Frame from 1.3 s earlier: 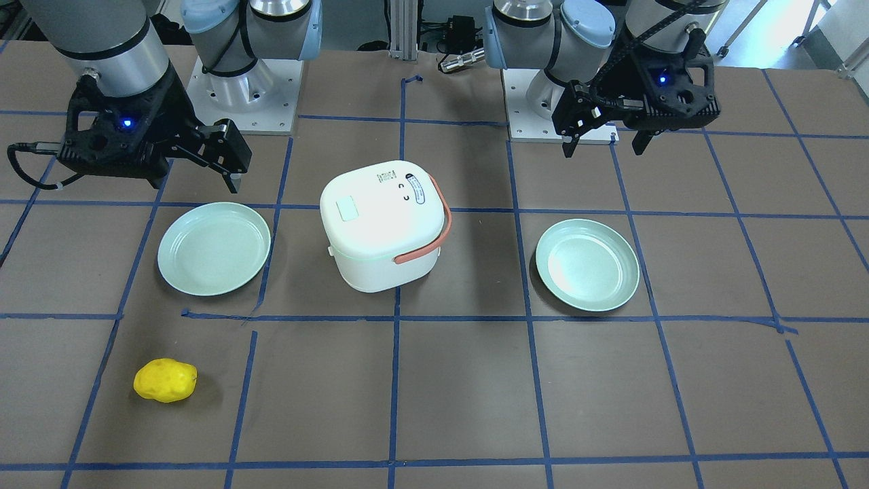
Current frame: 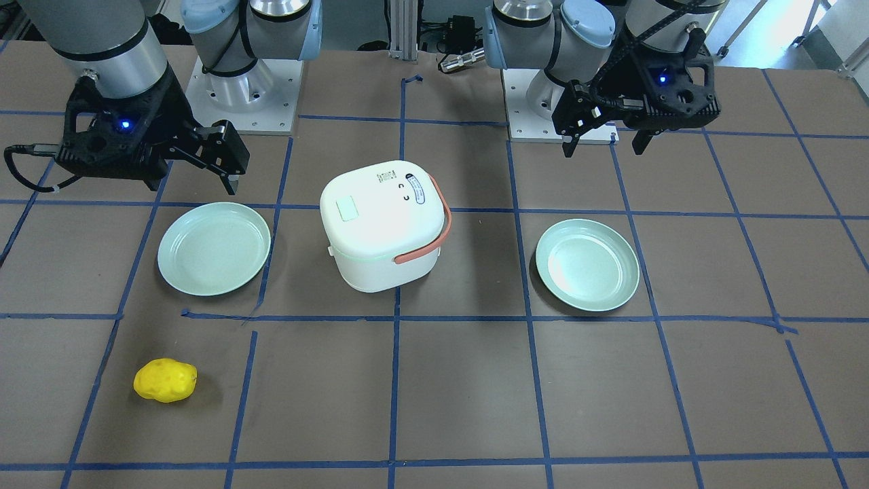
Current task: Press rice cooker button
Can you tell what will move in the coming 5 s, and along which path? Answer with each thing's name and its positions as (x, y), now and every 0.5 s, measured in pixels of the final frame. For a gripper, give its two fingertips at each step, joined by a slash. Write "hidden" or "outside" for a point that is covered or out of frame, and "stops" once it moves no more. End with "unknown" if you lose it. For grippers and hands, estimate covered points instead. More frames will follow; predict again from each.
robot's right gripper: (223, 181)/(150, 175) (222, 182)/(150, 176) (232, 180)/(160, 174) (280, 183)/(230, 183) (305, 189)/(298, 189) (321, 197)/(321, 197) (331, 205)/(331, 205) (341, 207)/(341, 207) stops

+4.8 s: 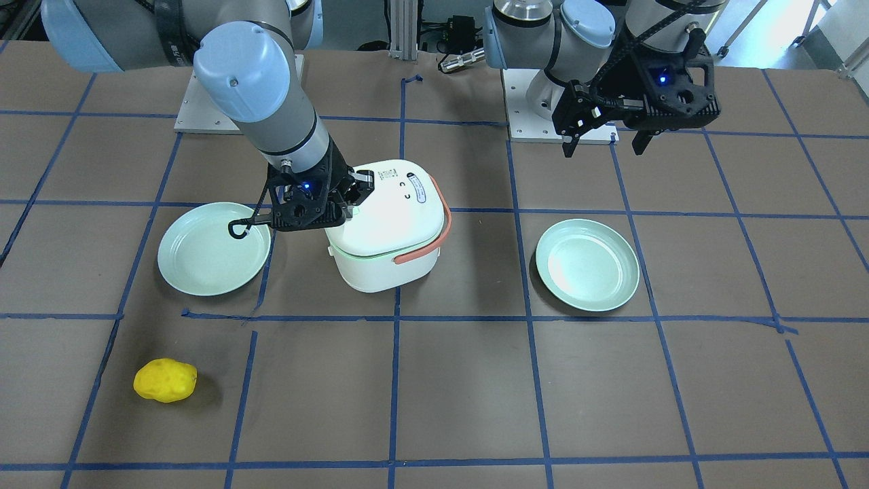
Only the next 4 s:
robot's right gripper: (343, 209)/(343, 209) (348, 205)/(334, 206) (358, 177)/(294, 178) (310, 176)/(241, 168) (270, 184)/(199, 176) (236, 185)/(162, 181) (211, 183)/(137, 178) (204, 182)/(129, 174) (203, 181)/(128, 172)

